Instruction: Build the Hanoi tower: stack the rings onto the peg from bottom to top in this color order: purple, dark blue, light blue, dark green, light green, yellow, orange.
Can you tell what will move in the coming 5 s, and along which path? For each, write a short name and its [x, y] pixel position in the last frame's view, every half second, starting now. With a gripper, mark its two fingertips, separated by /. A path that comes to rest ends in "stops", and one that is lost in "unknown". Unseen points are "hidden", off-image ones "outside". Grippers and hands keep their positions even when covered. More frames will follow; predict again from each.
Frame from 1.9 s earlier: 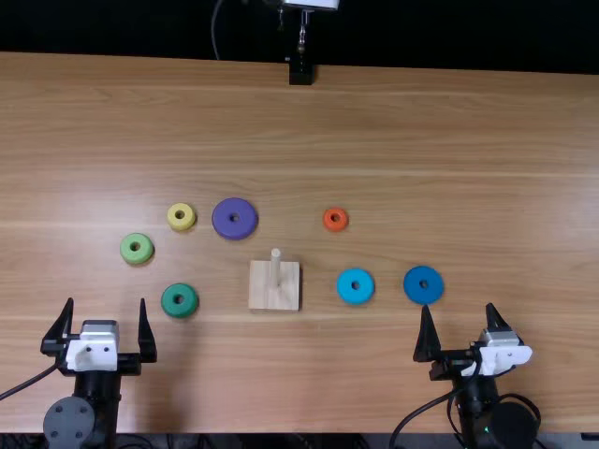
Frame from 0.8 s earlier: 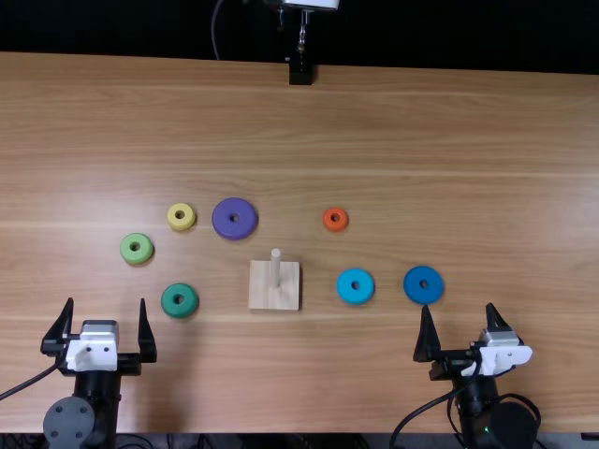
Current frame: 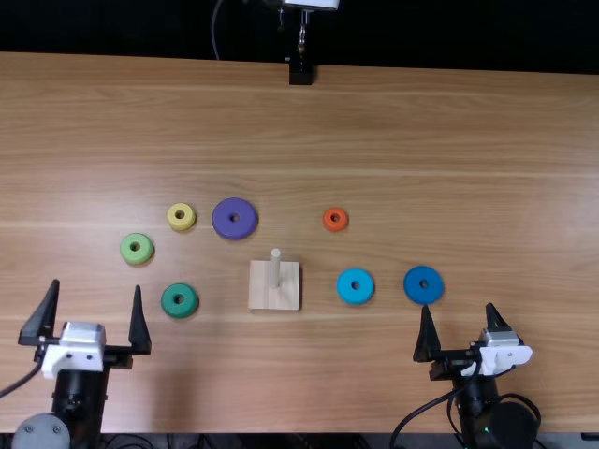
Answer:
robot's left gripper: [63, 279]/[139, 285] [95, 190]/[166, 201] [139, 197]/[199, 203] [188, 185]/[241, 206] [211, 186]/[259, 211] [208, 194]/[252, 223] [211, 203]/[253, 230] [220, 207]/[261, 236] [225, 208]/[259, 233] [213, 198]/[252, 226] [197, 196]/[241, 226]

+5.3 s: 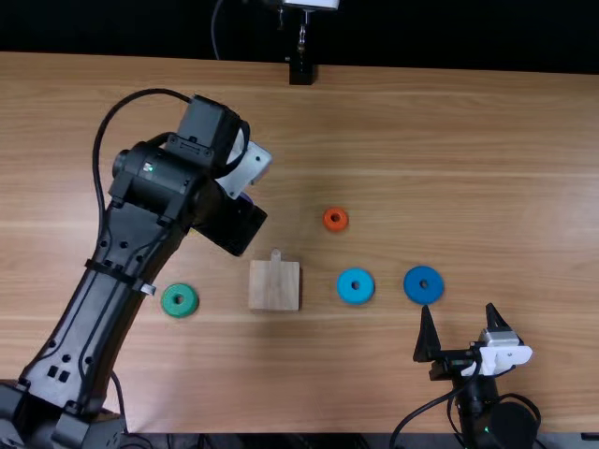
purple ring: [231, 213] [259, 231] [270, 238] [277, 242] [277, 243] hidden hidden [274, 262] [275, 271] [275, 283] [275, 283]
robot's left gripper: [206, 200]/[251, 230] [235, 217]/[279, 248] [246, 223]/[290, 255] [253, 228]/[298, 261] [251, 234]/[295, 266] [250, 238]/[293, 270] [251, 238]/[294, 270] [257, 242]/[299, 273] [252, 239]/[299, 273] [247, 183]/[301, 216] [157, 159]/[224, 183]

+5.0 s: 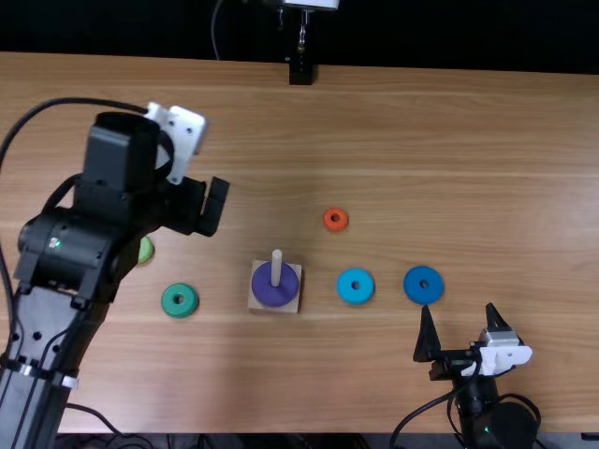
robot's left gripper: [157, 159]/[224, 183] [122, 163]/[191, 181] [129, 214]/[192, 229] [83, 256]/[151, 263] [76, 284]/[146, 290] [79, 293]/[148, 300] [88, 295]/[154, 301] stops
robot's right gripper: [425, 305]/[487, 302] [425, 305]/[487, 302] [425, 305]/[487, 302] [425, 305]/[487, 302] [425, 305]/[487, 302] [425, 306]/[487, 302] [425, 305]/[487, 302] [425, 306]/[487, 302] [425, 305]/[487, 302] [425, 305]/[487, 302] [444, 297]/[512, 292]

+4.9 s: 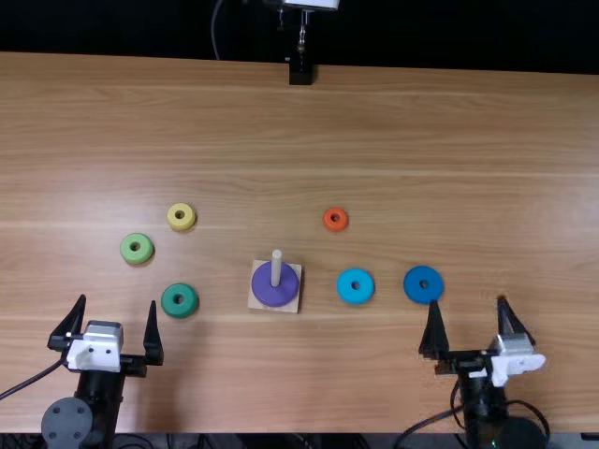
robot's right gripper: [434, 298]/[499, 295] [492, 292]/[577, 285] [451, 222]/[523, 218] [412, 249]/[470, 247] [400, 262]/[454, 260] [398, 256]/[452, 255] [395, 265]/[447, 264] [394, 268]/[445, 267] [394, 276]/[446, 275] [397, 278]/[444, 277] [402, 279]/[440, 279]

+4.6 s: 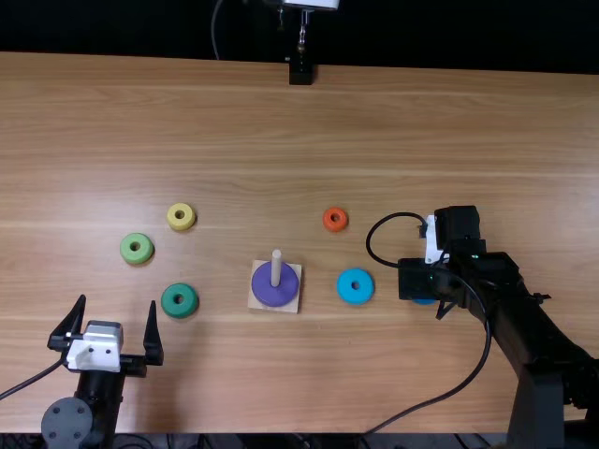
dark blue ring: [423, 284] [429, 278] [434, 273] hidden hidden [298, 258] [293, 259] [284, 261] hidden hidden hidden
robot's right gripper: [400, 278]/[441, 277] [403, 286]/[441, 285] [403, 263]/[444, 261] [347, 247]/[390, 233] [310, 233]/[353, 212] [279, 243]/[320, 219] [264, 253]/[304, 227] [256, 256]/[295, 229] [249, 251]/[288, 224] [249, 253]/[287, 226] [245, 257]/[283, 229]

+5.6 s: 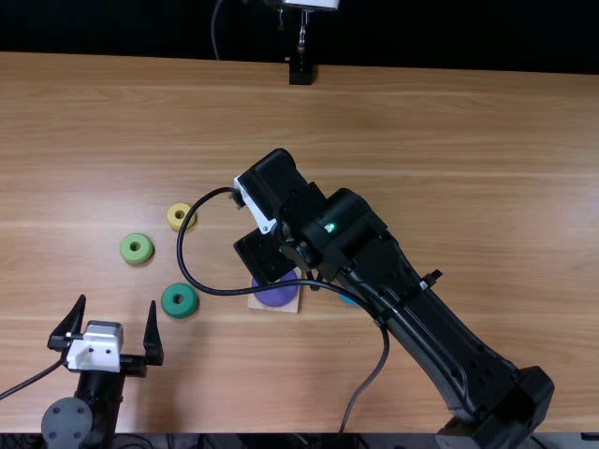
robot's right gripper: [245, 258]/[283, 230] [247, 262]/[285, 235] [248, 264]/[286, 236] [241, 265]/[288, 230] [215, 233]/[266, 196] [263, 182]/[317, 158] [302, 240]/[352, 221] [324, 264]/[373, 248] [332, 284]/[381, 268] [341, 285]/[373, 274] [338, 266]/[373, 255]

